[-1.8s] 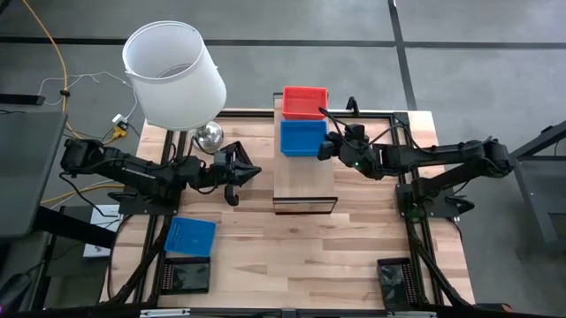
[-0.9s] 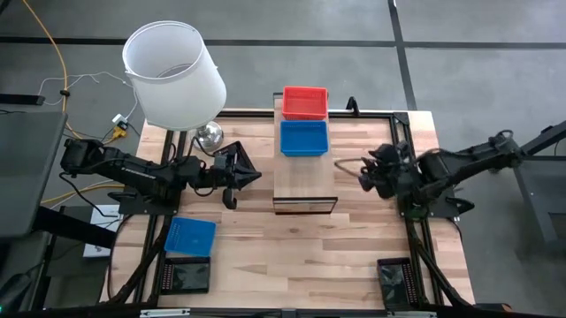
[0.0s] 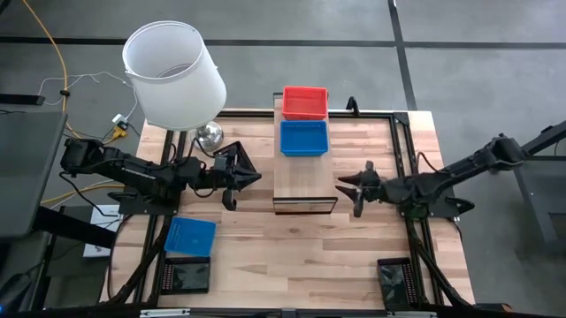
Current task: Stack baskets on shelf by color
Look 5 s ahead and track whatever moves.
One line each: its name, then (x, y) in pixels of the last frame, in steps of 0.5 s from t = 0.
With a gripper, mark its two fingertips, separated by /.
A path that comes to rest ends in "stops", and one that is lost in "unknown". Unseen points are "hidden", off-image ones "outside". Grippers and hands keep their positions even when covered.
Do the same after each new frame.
blue plastic basket: (190, 237) (190, 237) (190, 237) (190, 237) (190, 237) (190, 237) (190, 237) (190, 237) (191, 239) (203, 231) (222, 217)
robot's left gripper: (261, 176)/(261, 176) (261, 182)/(261, 182) (263, 209)/(263, 211) (226, 222)/(228, 226) (188, 222)/(191, 223) (170, 228)/(171, 229) (165, 228)/(172, 232) (167, 230)/(175, 234) (169, 230)/(174, 233) (179, 216)/(179, 217) (202, 203)/(202, 203)

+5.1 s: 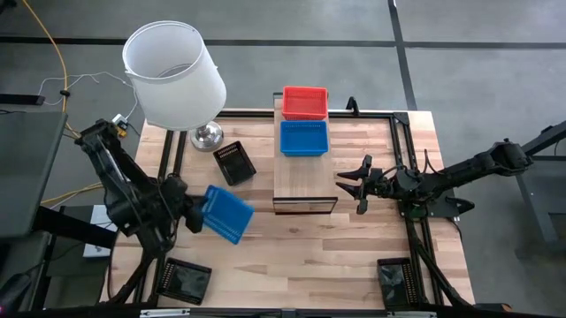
blue plastic basket: (225, 214) (270, 170) (303, 137) (305, 130) (304, 135) stops
robot's left gripper: (207, 198)/(207, 198) (250, 152)/(250, 152) (283, 124)/(283, 124) (281, 120)/(281, 120) (280, 125)/(280, 125) (282, 128)/(284, 128) (276, 117)/(282, 120) (290, 119)/(291, 120) (306, 116)/(307, 116) (303, 114)/(303, 114) (301, 114)/(301, 114)

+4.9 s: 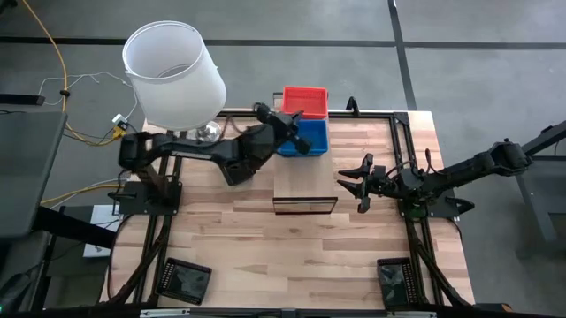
black plastic basket: (234, 163) (234, 163) (234, 163) (234, 163) (234, 163) (234, 163) (234, 163) (236, 171) (252, 179) (268, 186) (287, 185)
robot's left gripper: (302, 110)/(302, 110) (284, 167)/(284, 167) (261, 179)/(261, 179) (250, 178)/(251, 180) (243, 175)/(247, 184) (241, 176)/(245, 186) (239, 177)/(242, 187) (240, 190)/(240, 191) (226, 200)/(226, 200) (236, 205)/(236, 205) (265, 183)/(265, 183)

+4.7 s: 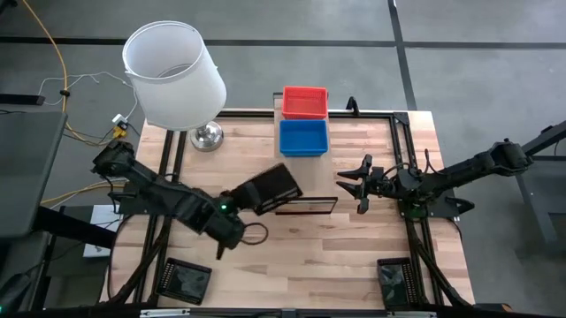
black plastic basket: (274, 189) (295, 182) (303, 191) (306, 192) (308, 189) stops
robot's left gripper: (248, 193)/(248, 193) (271, 178)/(271, 178) (282, 181)/(282, 181) (286, 186)/(285, 186) (291, 186)/(285, 185) (284, 167)/(278, 170) (261, 178)/(261, 178) (254, 191)/(254, 191) stops
robot's right gripper: (336, 182)/(337, 174) (336, 181)/(337, 174) (336, 181)/(337, 174) (336, 181)/(337, 174) (336, 181)/(337, 173) (336, 181)/(337, 174) (336, 179)/(338, 172) (337, 180)/(338, 173) (347, 216)/(347, 209) (384, 263)/(385, 255) (391, 258)/(391, 250)

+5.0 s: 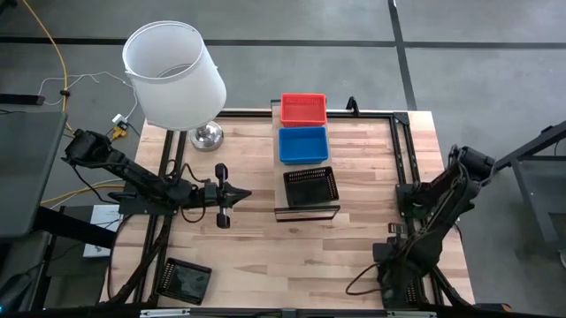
black plastic basket: (398, 283) (398, 281) (372, 262) (339, 239) (313, 217) (314, 196) (313, 188) (312, 187) stops
robot's right gripper: (391, 258)/(391, 250) (391, 257)/(391, 250) (393, 259)/(393, 257) (357, 270)/(357, 270) (330, 197)/(330, 197) (335, 178)/(335, 178) (332, 180)/(332, 180) (332, 178)/(332, 178) (326, 177)/(334, 172) (341, 185)/(346, 181) (340, 180)/(341, 180)

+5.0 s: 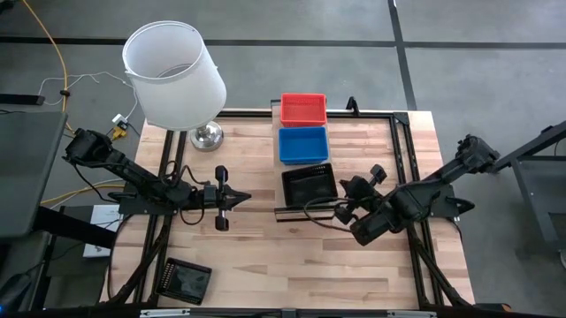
robot's left gripper: (251, 196)/(251, 196) (251, 196)/(251, 196) (251, 196)/(251, 197) (265, 212)/(265, 212) (287, 219)/(287, 219) (292, 204)/(292, 204) (286, 206)/(286, 206) (262, 230)/(262, 230) (245, 212)/(245, 212) stops
robot's right gripper: (340, 180)/(341, 180) (324, 179)/(324, 179) (321, 177)/(321, 177) (331, 202)/(331, 202) (339, 196)/(339, 196) (339, 194)/(339, 194) (343, 193)/(343, 193) (345, 206)/(345, 206) (328, 207)/(328, 207) (328, 204)/(328, 204) (329, 200)/(329, 200)

